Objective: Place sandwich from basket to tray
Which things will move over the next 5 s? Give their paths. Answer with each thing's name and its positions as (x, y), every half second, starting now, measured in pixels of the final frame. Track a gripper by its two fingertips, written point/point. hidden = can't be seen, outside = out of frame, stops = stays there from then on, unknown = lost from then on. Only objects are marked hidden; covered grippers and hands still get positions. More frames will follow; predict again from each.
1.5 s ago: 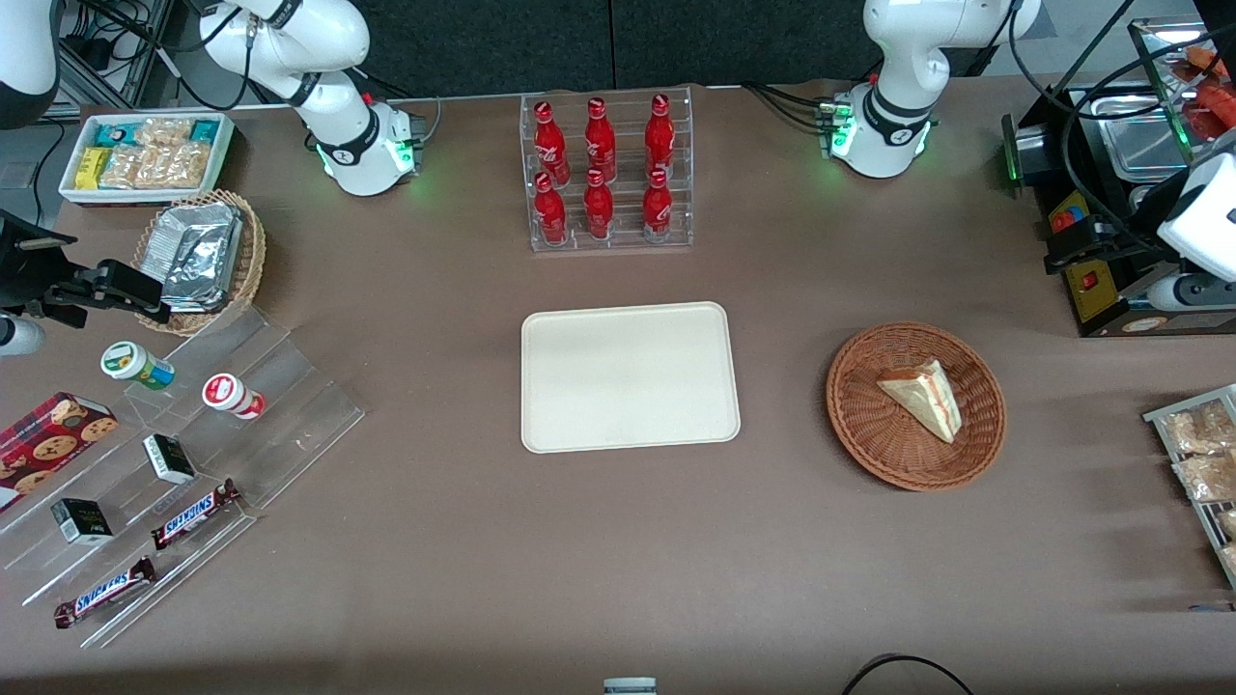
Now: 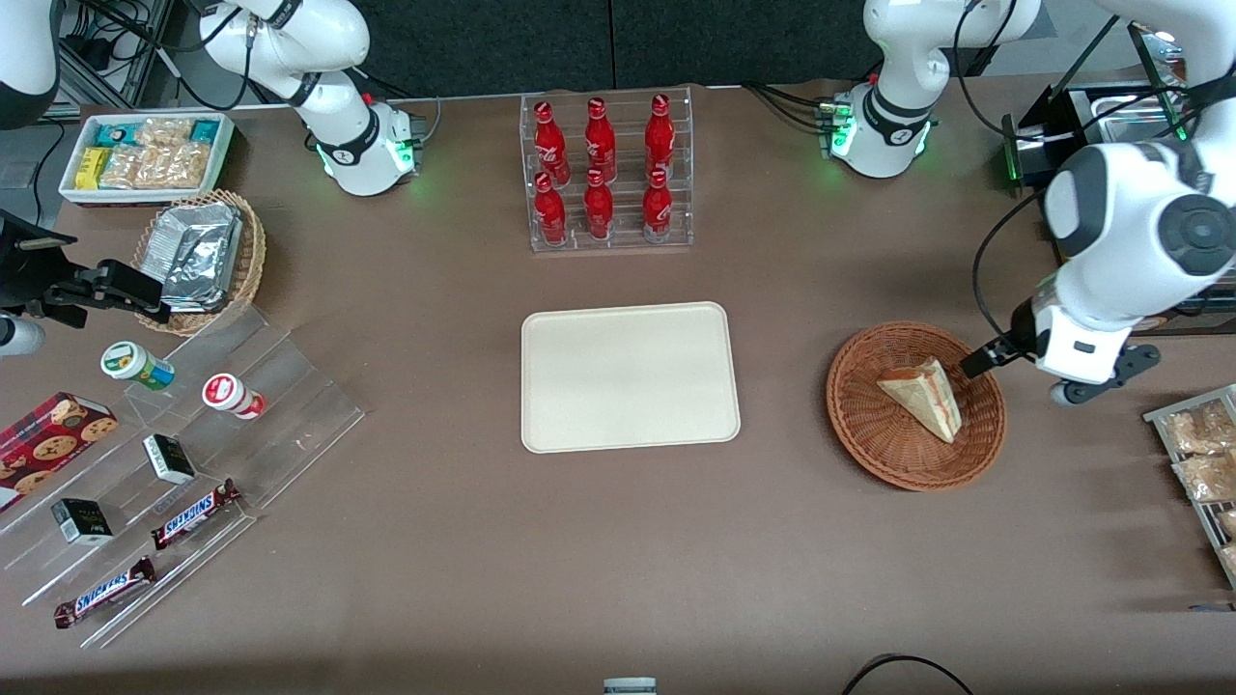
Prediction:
triangular sandwich: (925, 398) (925, 398) (925, 400) (925, 402) (925, 402) (913, 393) (871, 355) (748, 339) (666, 358) (633, 378) (624, 387)
gripper: (969, 371)/(1020, 344) (937, 386)/(974, 351) (918, 395)/(951, 360) (912, 399)/(944, 365) (914, 395)/(931, 376) (921, 380)/(929, 373) (864, 320)/(874, 315) (734, 292)/(744, 290) (653, 311)/(663, 310) (621, 340)/(630, 339) (619, 350)/(627, 349)

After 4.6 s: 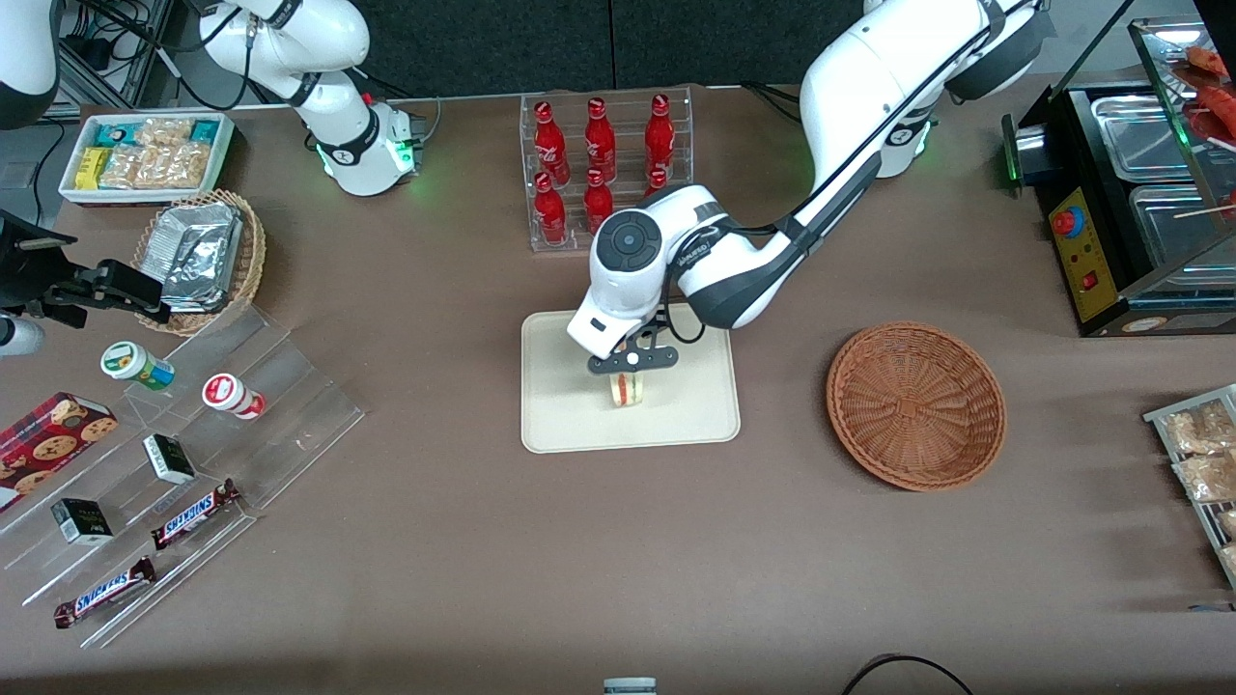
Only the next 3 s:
gripper: (620, 343)/(629, 342) (618, 349)/(627, 348) (619, 352)/(628, 351) (611, 353)/(638, 350) (621, 340)/(677, 328) (714, 315)/(777, 297) (791, 290)/(863, 277)

